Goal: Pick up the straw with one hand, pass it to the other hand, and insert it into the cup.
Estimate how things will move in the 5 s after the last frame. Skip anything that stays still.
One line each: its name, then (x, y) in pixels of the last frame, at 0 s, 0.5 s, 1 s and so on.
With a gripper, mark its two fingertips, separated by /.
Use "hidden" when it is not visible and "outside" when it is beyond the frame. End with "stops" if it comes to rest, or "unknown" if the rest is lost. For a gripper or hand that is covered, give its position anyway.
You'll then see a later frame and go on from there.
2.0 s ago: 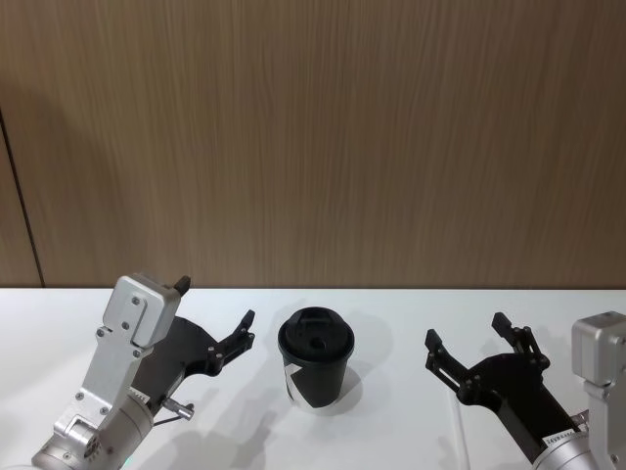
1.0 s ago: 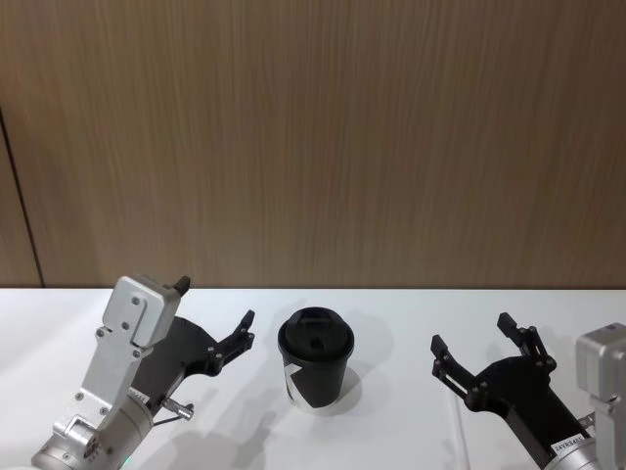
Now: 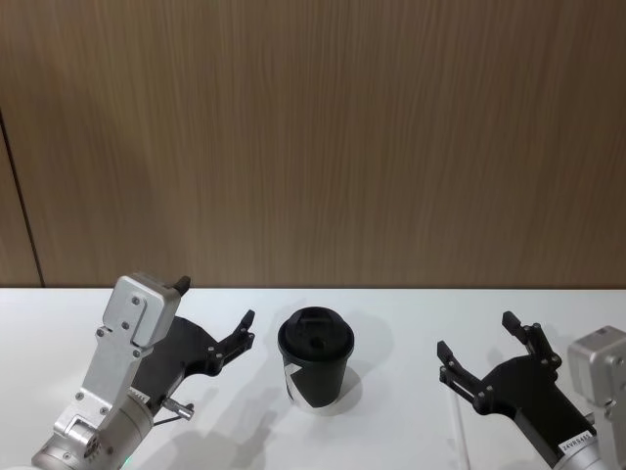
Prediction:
robot's right gripper: (446, 346)/(510, 315) (434, 333)/(499, 316) (434, 333)/(499, 316) (434, 333)/(499, 316) (434, 333)/(499, 316) (434, 333)/(499, 316) (434, 335)/(499, 317) (425, 358)/(490, 339) (417, 397)/(480, 374) (417, 434)/(478, 409) (425, 445)/(485, 422)

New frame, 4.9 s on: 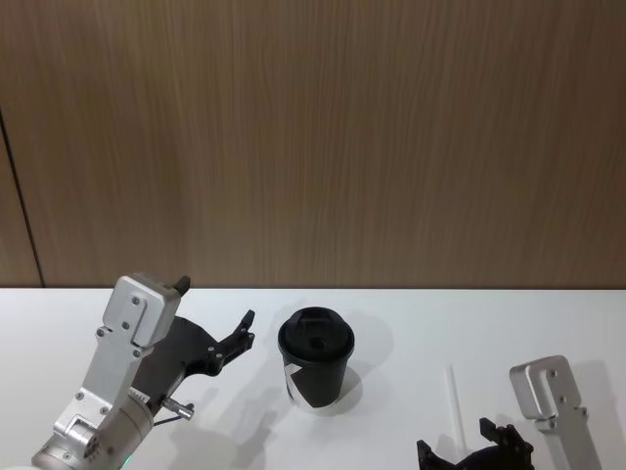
white straw: (458, 422) (458, 422) (458, 422) (458, 422) (458, 422) (458, 422) (458, 422) (458, 422) (458, 422) (446, 421) (435, 419)
robot's right gripper: (424, 446)/(484, 422) (430, 440)/(490, 420) (436, 441)/(495, 423) (438, 444)/(497, 428) (439, 442)/(498, 425) (437, 448)/(496, 428) (434, 455)/(493, 435) (434, 458)/(490, 440) (446, 455)/(476, 446) (461, 453)/(466, 452) (463, 453)/(465, 452)

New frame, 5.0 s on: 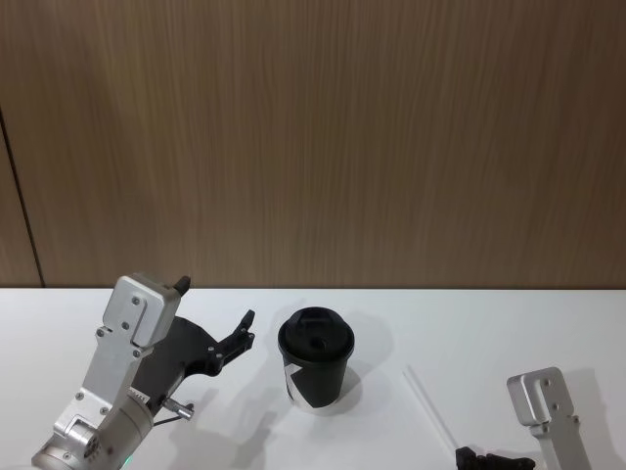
white straw: (435, 419) (440, 417) (468, 383) (480, 329) (486, 281) (481, 246) (467, 240) (455, 240) (452, 240) stops
robot's left gripper: (186, 278)/(248, 312) (186, 278)/(248, 312) (186, 278)/(248, 312) (186, 278)/(248, 312) (186, 278)/(248, 312) (186, 278)/(248, 312) (186, 278)/(248, 312) (186, 278)/(248, 312) (186, 278)/(248, 312) (190, 271)/(252, 306) (208, 241)/(270, 279)
robot's right gripper: (463, 453)/(465, 452) (466, 449)/(468, 449) (488, 418)/(490, 417) (507, 374)/(509, 374) (513, 333)/(515, 332) (511, 306)/(513, 305) (498, 302)/(500, 301) (489, 304)/(491, 302) stops

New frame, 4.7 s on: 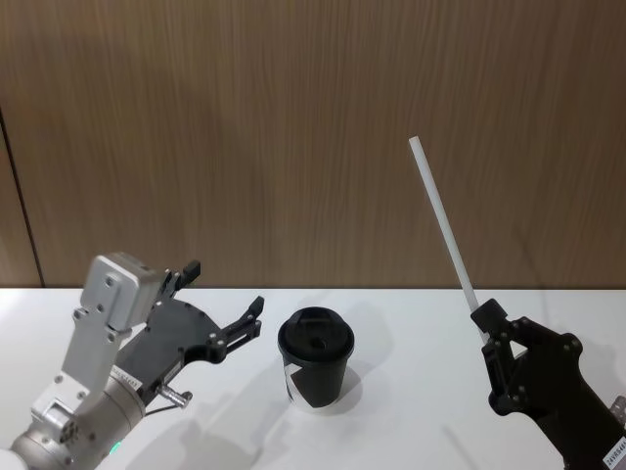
robot's left gripper: (196, 262)/(258, 298) (216, 229)/(278, 267) (237, 200)/(296, 238) (258, 187)/(311, 226) (270, 182)/(318, 216) (281, 179)/(333, 207) (306, 174)/(359, 199) (340, 175)/(390, 196) (370, 179)/(419, 197) (390, 176)/(438, 195) (398, 178)/(446, 197)

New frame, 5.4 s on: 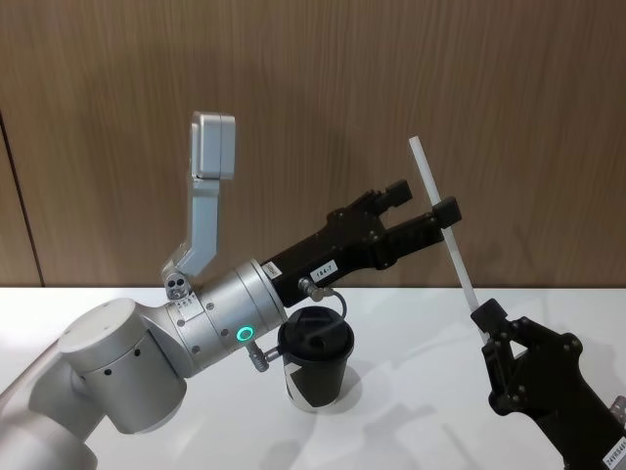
robot's left gripper: (408, 183)/(456, 202) (418, 188)/(466, 208) (422, 191)/(470, 212) (428, 191)/(478, 212) (423, 195)/(475, 217) (412, 195)/(465, 217) (412, 193)/(464, 215) (412, 192)/(463, 213) (417, 193)/(458, 210) (427, 198)/(443, 205) (429, 202)/(435, 205)

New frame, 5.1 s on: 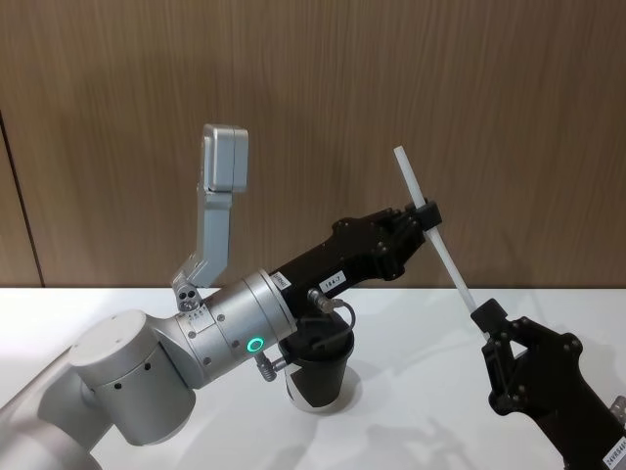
robot's right gripper: (486, 305)/(488, 303) (486, 305)/(488, 303) (480, 305)/(490, 299) (464, 312)/(500, 286) (453, 322)/(512, 280) stops

